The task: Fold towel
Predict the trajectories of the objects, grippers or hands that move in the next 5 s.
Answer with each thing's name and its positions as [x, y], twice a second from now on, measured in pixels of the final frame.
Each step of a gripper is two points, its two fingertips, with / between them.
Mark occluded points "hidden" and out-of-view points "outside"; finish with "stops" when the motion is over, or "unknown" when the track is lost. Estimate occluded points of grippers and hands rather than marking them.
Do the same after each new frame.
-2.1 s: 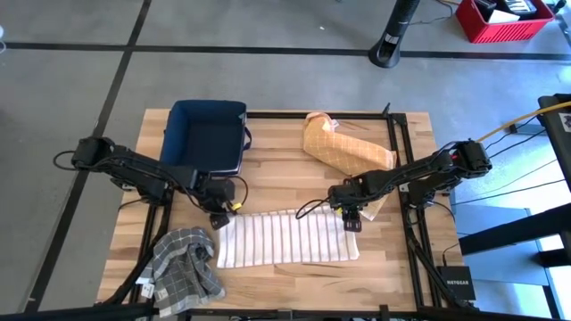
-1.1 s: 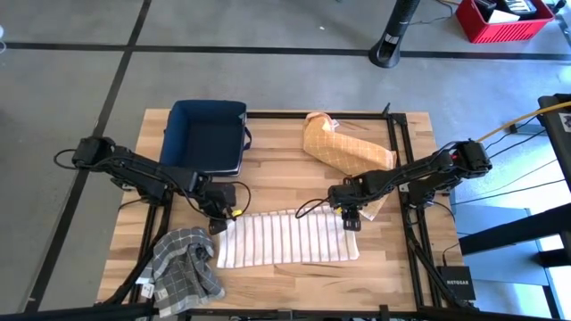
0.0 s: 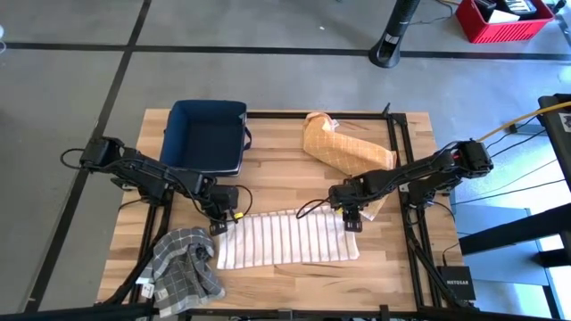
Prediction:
white striped towel: [287, 238] [287, 238] [287, 237] [287, 234] [286, 224] [279, 213] [283, 213] [283, 212] [281, 211] [270, 210] [270, 210]
robot's left gripper: [225, 223]/[225, 224] [224, 223]/[224, 223] [221, 225]/[221, 225] [221, 228]/[221, 228] [220, 222]/[220, 222] [219, 219]/[219, 219] [219, 220]/[219, 220] [212, 211]/[214, 217] [230, 223]/[231, 229] [212, 206]/[213, 212] [268, 203]/[268, 209]
robot's right gripper: [344, 219]/[344, 208] [347, 219]/[346, 215] [347, 212]/[347, 212] [345, 208]/[345, 208] [335, 185]/[335, 185] [321, 169]/[321, 169] [330, 171]/[331, 170] [335, 171]/[338, 162] [329, 201]/[330, 191] [324, 216]/[327, 207] [333, 210]/[338, 201]

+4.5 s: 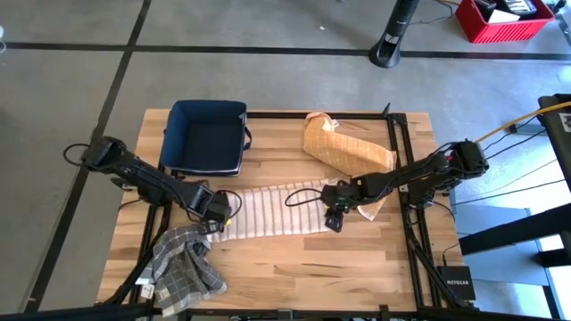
robot's left gripper: [212, 206]/[213, 212] [268, 203]/[268, 209] [276, 209]/[276, 215] [283, 215]/[283, 220] [285, 211]/[285, 216] [285, 211]/[285, 216] [285, 211]/[284, 217] [263, 211]/[263, 216] [280, 209]/[281, 214] [272, 208]/[272, 214] [252, 213]/[252, 218]
robot's right gripper: [324, 216]/[327, 207] [333, 210]/[338, 201] [329, 212]/[337, 205] [323, 209]/[332, 204] [321, 206]/[326, 202] [311, 200]/[312, 200] [298, 198]/[298, 198] [306, 201]/[306, 201] [293, 197]/[293, 196] [288, 197]/[288, 196] [286, 197]/[287, 197]

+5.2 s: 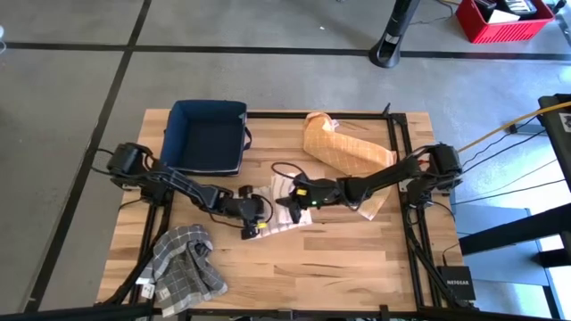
robot's left gripper: [263, 214]/[263, 219] [256, 214]/[257, 220] [245, 216]/[246, 221] [245, 217]/[245, 222] [234, 219]/[235, 224] [266, 209]/[267, 215] [263, 214]/[264, 219] [253, 211]/[255, 217] [269, 205]/[269, 210] [260, 198]/[261, 203] [240, 183]/[242, 189]
robot's right gripper: [276, 200]/[276, 200] [270, 205]/[270, 204] [265, 209]/[266, 209] [260, 213]/[260, 212] [256, 220]/[259, 213] [277, 220]/[278, 208] [293, 217]/[293, 206] stops

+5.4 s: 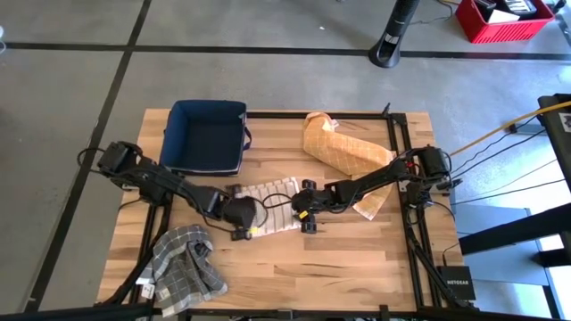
white striped towel: [269, 209] [269, 210] [271, 210] [272, 210] [273, 210] [275, 210] [277, 209] [280, 200] [278, 198] [284, 172] [283, 175]
robot's left gripper: [248, 211]/[249, 216] [244, 210]/[245, 215] [245, 219]/[245, 225] [245, 219]/[246, 225] [249, 210]/[250, 215] [261, 209]/[262, 214] [258, 210]/[259, 215] [266, 206]/[267, 212] [251, 195]/[253, 201] stops
robot's right gripper: [295, 216]/[295, 205] [298, 217]/[298, 206] [292, 224]/[291, 212] [290, 228]/[289, 216] [300, 227]/[299, 215] [299, 222]/[298, 210] [302, 208]/[303, 196] [298, 191]/[299, 180] [285, 197]/[287, 187] [293, 173]/[294, 162] [297, 199]/[299, 188]

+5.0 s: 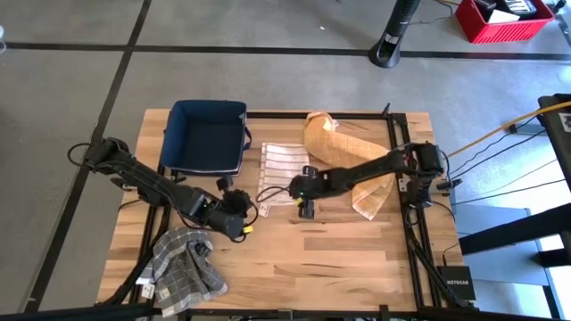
white striped towel: [283, 175] [285, 173] [279, 169] [276, 164] [277, 161] [277, 155] [273, 140] stops
robot's left gripper: [251, 198]/[253, 204] [251, 198]/[253, 203] [251, 198]/[253, 204] [252, 198]/[254, 204] [270, 174]/[271, 180] [276, 166]/[277, 171] [268, 146]/[270, 150] [282, 161]/[283, 167] [271, 180]/[271, 185] stops
robot's right gripper: [297, 199]/[299, 188] [288, 180]/[291, 169] [284, 180]/[288, 170] [281, 168]/[284, 159] [309, 172]/[313, 160] [319, 184]/[322, 172] [319, 184]/[322, 173] [319, 184]/[323, 172] [353, 202]/[360, 195] [350, 205]/[358, 200] [339, 206]/[339, 205]

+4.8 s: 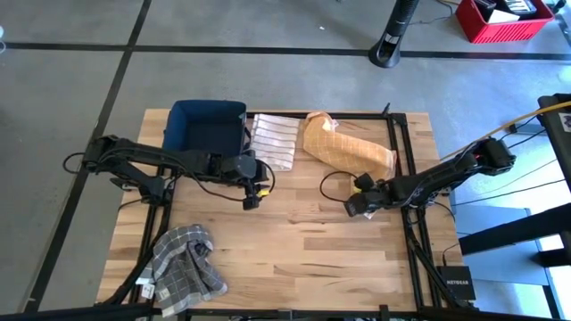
orange checked towel: [352, 160] [345, 167] [345, 167] [345, 167] [345, 167] [335, 168] [315, 171] [313, 172] [314, 177] [314, 176] [319, 164]
robot's left gripper: [269, 181]/[269, 186] [269, 180]/[270, 186] [270, 181]/[270, 186] [270, 181]/[270, 186] [270, 181]/[271, 186] [271, 180]/[272, 186] [274, 184]/[275, 189] [270, 185]/[271, 191] [266, 176]/[267, 182] [266, 178]/[270, 188] [280, 183]/[284, 192]
robot's right gripper: [349, 199]/[355, 195] [319, 196]/[319, 196] [348, 197]/[350, 188] [351, 206]/[351, 194] [347, 195]/[348, 187] [341, 193]/[341, 192] [322, 145]/[322, 144] [322, 137]/[322, 137] [316, 163]/[316, 163] [321, 149]/[322, 149] [325, 126]/[326, 126]

